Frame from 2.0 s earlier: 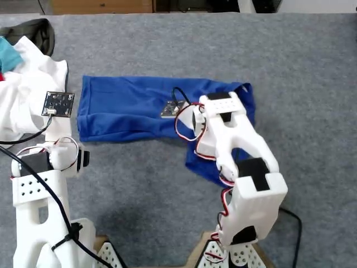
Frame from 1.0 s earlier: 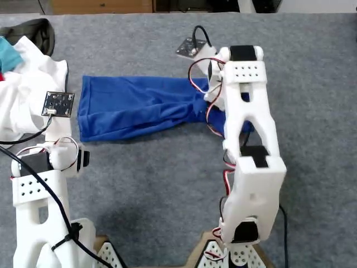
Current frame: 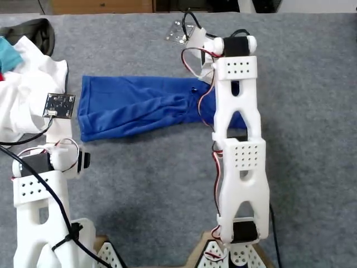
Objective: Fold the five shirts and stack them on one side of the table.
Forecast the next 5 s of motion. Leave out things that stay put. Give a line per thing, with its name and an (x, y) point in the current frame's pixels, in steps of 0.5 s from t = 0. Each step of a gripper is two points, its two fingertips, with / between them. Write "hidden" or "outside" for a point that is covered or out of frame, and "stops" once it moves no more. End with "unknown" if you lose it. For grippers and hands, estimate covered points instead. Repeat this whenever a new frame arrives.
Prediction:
left gripper: (66, 161)/(86, 160) (66, 159)/(86, 157) (65, 156)/(85, 154) (65, 153)/(85, 150) (63, 150)/(83, 147) (63, 151)/(83, 147) (63, 151)/(83, 147) (63, 152)/(84, 148) (63, 150)/(83, 147) (60, 136)/(81, 130) (62, 112)/(81, 106)
right gripper: (209, 85)/(221, 80) (209, 108)/(223, 101) (210, 130)/(225, 122) (211, 152)/(228, 143) (214, 142)/(230, 133) (223, 126)/(240, 117) (233, 111)/(250, 102) (242, 101)/(249, 97) (240, 93)/(245, 91) (242, 86)/(257, 80) (263, 90)/(279, 84)

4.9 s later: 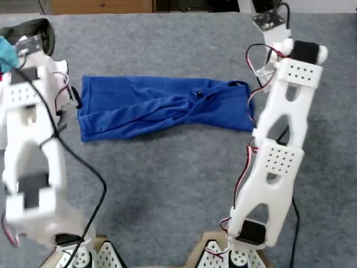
blue shirt: (163, 105) (163, 105) (163, 105) (157, 106) (153, 104) (180, 104) (199, 104) (198, 104) (199, 108) stops
left gripper: (59, 113)/(80, 106) (73, 111)/(86, 107) (87, 110)/(93, 108) (82, 107)/(86, 105) (87, 89)/(92, 88) (150, 84)/(154, 85) (205, 97)/(210, 97) (223, 108)/(228, 108) (216, 98)/(232, 99) (183, 84)/(206, 82) (142, 95)/(165, 95)
right gripper: (262, 89)/(278, 83) (269, 94)/(285, 88) (276, 98)/(292, 92) (277, 99)/(293, 93) (275, 105)/(292, 100) (282, 112)/(300, 109) (316, 128)/(333, 127) (316, 128)/(333, 127) (315, 128)/(332, 127) (288, 120)/(306, 118) (235, 105)/(252, 97)

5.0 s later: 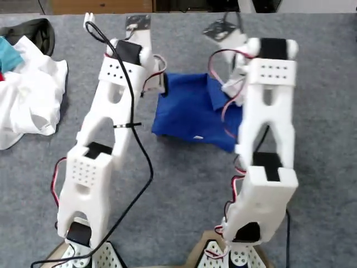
blue shirt: (200, 110) (200, 110) (200, 110) (200, 109) (200, 105) (200, 103) (200, 104) (200, 104) (199, 104) (198, 103) (193, 104)
left gripper: (142, 95)/(165, 95) (112, 121)/(138, 119) (100, 128)/(126, 126) (99, 129)/(124, 126) (99, 129)/(124, 126) (102, 132)/(127, 130) (115, 114)/(140, 113) (137, 93)/(161, 92) (146, 93)/(164, 92) (152, 97)/(163, 97) (154, 102)/(158, 102)
right gripper: (235, 105)/(252, 97) (217, 108)/(234, 99) (213, 109)/(220, 105) (220, 103)/(225, 101) (228, 91)/(232, 89) (238, 85)/(248, 83) (255, 93)/(271, 90) (253, 125)/(271, 125) (255, 135)/(272, 136) (258, 139)/(275, 140) (261, 141)/(278, 143)

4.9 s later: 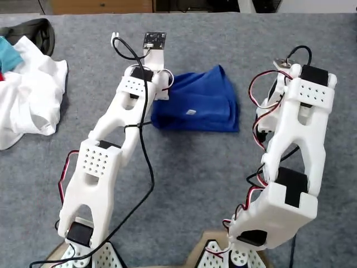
blue shirt: (196, 103) (178, 111) (165, 121) (167, 126) (168, 128) (167, 129) (167, 130) (167, 130) (166, 128) (165, 126) (208, 139)
left gripper: (157, 100)/(162, 100) (141, 109)/(145, 109) (127, 122)/(132, 122) (134, 132)/(144, 133) (131, 134)/(148, 137) (108, 133)/(130, 133) (85, 124)/(109, 126) (65, 144)/(90, 143) (60, 151)/(85, 148) (58, 155)/(83, 151) (57, 157)/(82, 153)
right gripper: (261, 141)/(278, 143) (261, 141)/(278, 143) (257, 143)/(275, 145) (253, 138)/(271, 139) (241, 129)/(259, 131) (218, 123)/(236, 127) (190, 112)/(207, 120) (180, 119)/(196, 130) (181, 121)/(192, 130) (184, 123)/(190, 128) outside

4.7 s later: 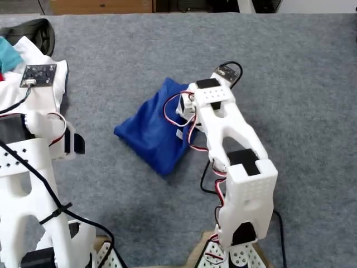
blue shirt: (165, 126) (237, 147) (310, 169) (354, 190) (354, 212) (354, 224) stops
left gripper: (57, 156)/(82, 152) (57, 158)/(83, 154) (58, 159)/(83, 155) (58, 160)/(84, 156) (58, 160)/(84, 156) (58, 160)/(84, 156) (58, 160)/(84, 156) (58, 160)/(84, 156) (21, 152)/(42, 141) (0, 128)/(2, 119) (1, 116)/(11, 107)
right gripper: (185, 123)/(189, 127) outside outside outside outside outside outside outside outside (266, 100)/(280, 111) (254, 99)/(269, 108)

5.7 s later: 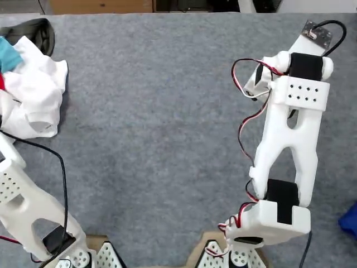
white printed shirt: (30, 96) (33, 87) (43, 73) (70, 87) (116, 102) (156, 134) (165, 137) stops
left gripper: (9, 106)/(13, 103) (11, 94)/(16, 91) (29, 51)/(34, 48) (65, 49)/(70, 48) (142, 91)/(148, 91) (214, 161)/(219, 164) (220, 161)/(226, 164) (188, 128)/(197, 130) (129, 101)/(141, 100) (97, 119)/(112, 115) (64, 137)/(83, 130)
right gripper: (252, 98)/(267, 108) (252, 98)/(267, 108) (263, 100)/(278, 110) (279, 105)/(294, 115) (306, 111)/(319, 122) (347, 122)/(356, 133) outside outside (275, 113)/(289, 121) (233, 118)/(244, 123) (191, 123)/(199, 125)

